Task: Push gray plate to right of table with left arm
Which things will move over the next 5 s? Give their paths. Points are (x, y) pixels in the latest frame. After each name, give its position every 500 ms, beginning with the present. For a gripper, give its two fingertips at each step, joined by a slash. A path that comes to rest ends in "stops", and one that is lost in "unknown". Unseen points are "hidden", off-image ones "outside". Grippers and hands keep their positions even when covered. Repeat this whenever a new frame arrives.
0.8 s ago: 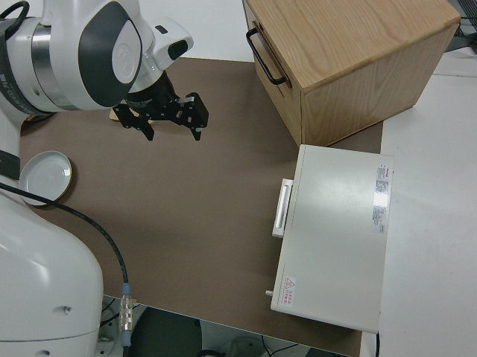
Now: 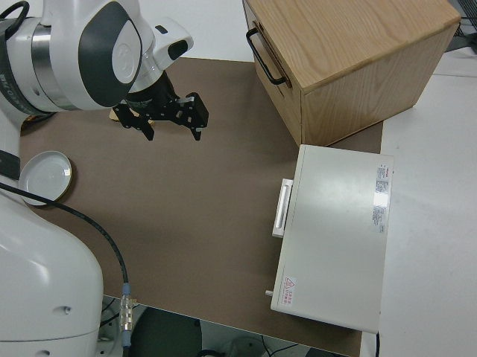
gray plate: (45, 178) (45, 178) (45, 178) (46, 178) (48, 178) (49, 179) (52, 179) (60, 180) (89, 186) (118, 192) (135, 195)
left gripper: outside outside outside outside outside (32, 184)/(33, 180) (33, 184)/(35, 180) (40, 185)/(41, 181) (67, 193)/(68, 189) (95, 202)/(95, 197) (112, 205)/(112, 201)

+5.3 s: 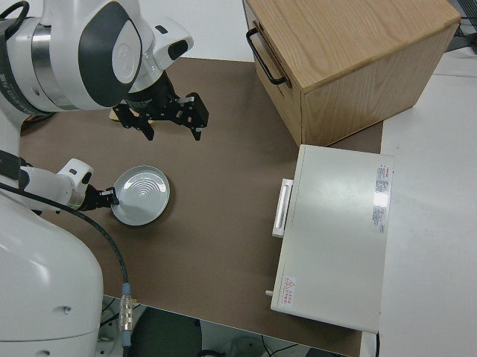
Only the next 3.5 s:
left gripper: (118, 205)/(118, 201) (118, 196)/(119, 192) (118, 191)/(119, 187) outside outside outside outside outside

